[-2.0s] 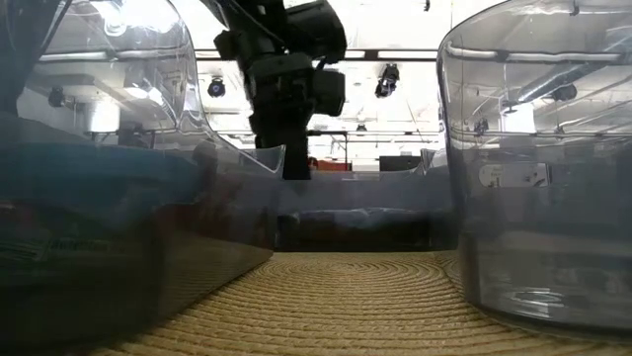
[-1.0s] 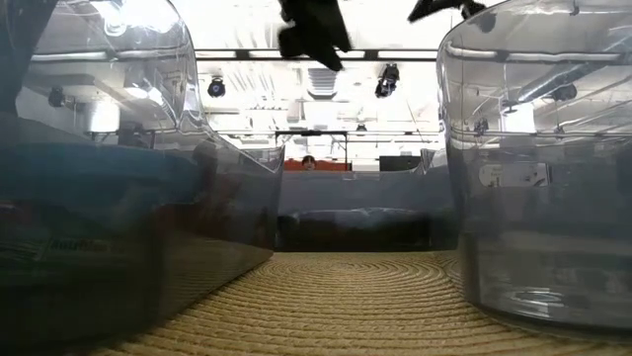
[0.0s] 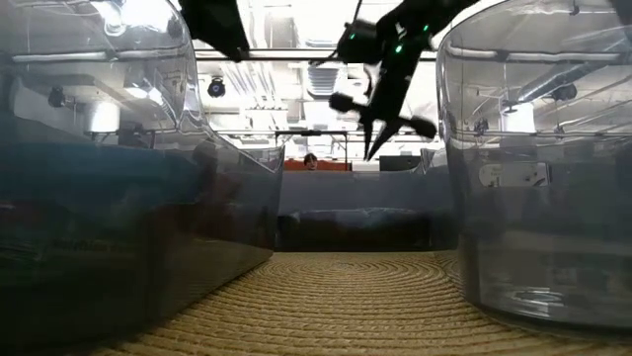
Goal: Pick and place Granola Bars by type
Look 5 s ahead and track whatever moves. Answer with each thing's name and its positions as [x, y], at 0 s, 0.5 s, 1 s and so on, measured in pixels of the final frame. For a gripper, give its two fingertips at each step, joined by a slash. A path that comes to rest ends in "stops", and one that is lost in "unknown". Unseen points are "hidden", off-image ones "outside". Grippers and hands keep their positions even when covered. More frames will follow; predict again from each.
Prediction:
robot's left gripper: [240, 60]/[246, 50] [238, 66]/[244, 56] [238, 66]/[243, 57] [238, 66]/[243, 56] [238, 66]/[243, 55] [238, 66]/[243, 55] [238, 66]/[243, 55] [238, 66]/[243, 55] [230, 77]/[235, 66] [232, 73]/[237, 61] [233, 56]/[238, 43]
robot's right gripper: [366, 158]/[366, 158] [357, 177]/[358, 177] [345, 191]/[353, 193] [345, 191]/[365, 195] [343, 196]/[366, 204] [338, 218]/[361, 226] [341, 219]/[357, 225] [348, 221]/[353, 223] [349, 218]/[350, 219] [342, 211]/[343, 211] [354, 157]/[355, 157]

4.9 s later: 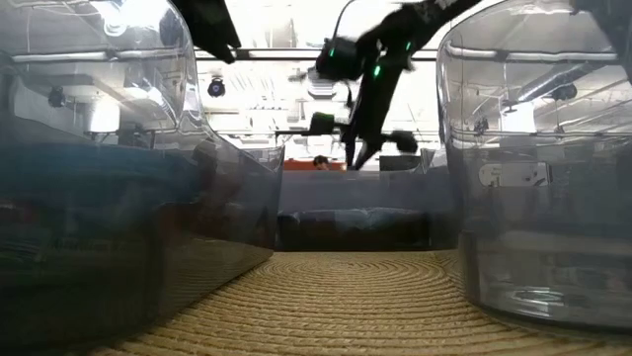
granola bar in blue and silver wrapper: hidden [337, 80] [340, 113] [344, 145] [348, 192] [350, 217] stops
robot's left gripper: [232, 62]/[237, 49] [237, 33]/[241, 18] [242, 24]/[245, 7] [242, 23]/[246, 6] [241, 24]/[243, 8] [241, 18]/[241, 16] [243, 20]/[243, 20] [244, 43]/[245, 38] [251, 41]/[253, 36] [271, 43]/[273, 36] [275, 93]/[281, 83]
robot's right gripper: [349, 174]/[350, 174] [347, 84]/[348, 84] [352, 85]/[353, 85] [369, 144]/[368, 145] [373, 138]/[370, 146] [364, 85]/[365, 94] [384, 34]/[388, 46] [420, 4]/[425, 17] [445, 12]/[445, 12] [449, 15]/[449, 15] [449, 16]/[449, 16]

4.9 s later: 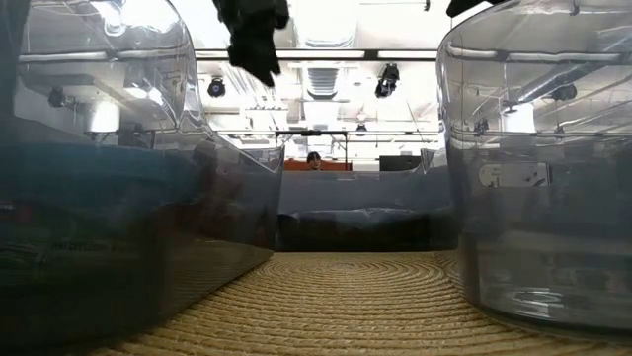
robot's left gripper: [271, 84]/[276, 73] [291, 126]/[302, 118] [302, 140]/[314, 134] [299, 146]/[313, 140] [300, 177]/[315, 173] [301, 196]/[316, 192] [301, 197]/[314, 194] [305, 196]/[317, 193] [295, 196]/[307, 192] [283, 178]/[297, 171] [279, 185]/[292, 179]
robot's right gripper: [449, 15]/[449, 16] [452, 22]/[452, 22] [455, 30]/[455, 30] [458, 25]/[458, 25] [459, 26]/[459, 26] [462, 28]/[462, 28] stops

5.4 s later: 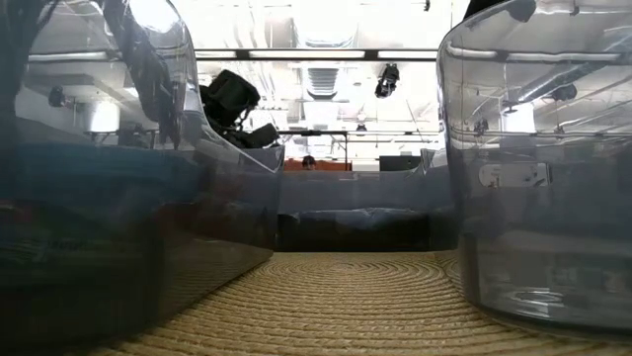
robot's left gripper: [282, 201]/[295, 198] [291, 216]/[305, 214] [297, 214]/[312, 212] [290, 222]/[306, 222] [295, 216]/[311, 217] [302, 223]/[318, 225] [308, 226]/[322, 228] [307, 229]/[317, 230] [309, 229]/[313, 230] [309, 228]/[313, 229] [308, 211]/[312, 212]

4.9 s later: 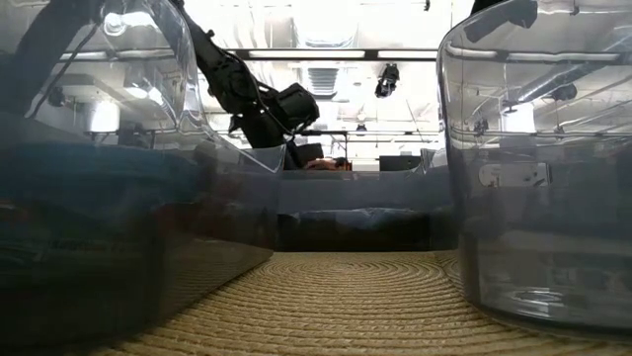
granola bar in yellow-brown wrapper: hidden [316, 166] [306, 120] [289, 49] [269, 4] hidden hidden hidden hidden hidden hidden
robot's left gripper: [309, 216]/[313, 217] [307, 178]/[310, 178] [302, 125]/[305, 123] [289, 57]/[291, 53] outside outside outside outside outside outside outside
robot's right gripper: [464, 43]/[464, 43] [464, 43]/[464, 43] [464, 42]/[464, 42] [467, 36]/[467, 36] [471, 31]/[471, 31] [479, 20]/[479, 20] [487, 10]/[487, 10] stops

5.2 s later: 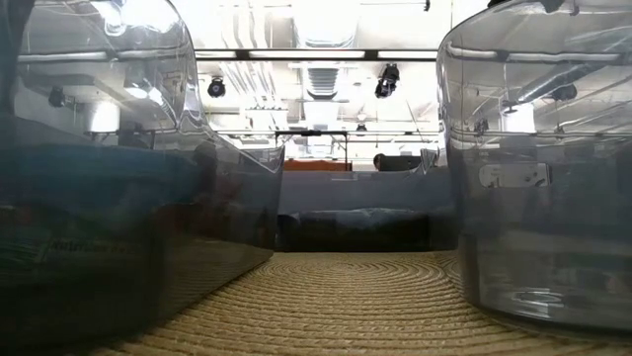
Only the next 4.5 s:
granola bar in yellow-brown wrapper: hidden hidden [464, 2] [502, 43] [541, 84] [556, 146] [555, 220] [555, 235] stops
robot's left gripper: outside outside outside [509, 92]/[510, 81] [508, 128]/[511, 117] [505, 135]/[509, 116] [500, 141]/[506, 112] [482, 4]/outside outside outside

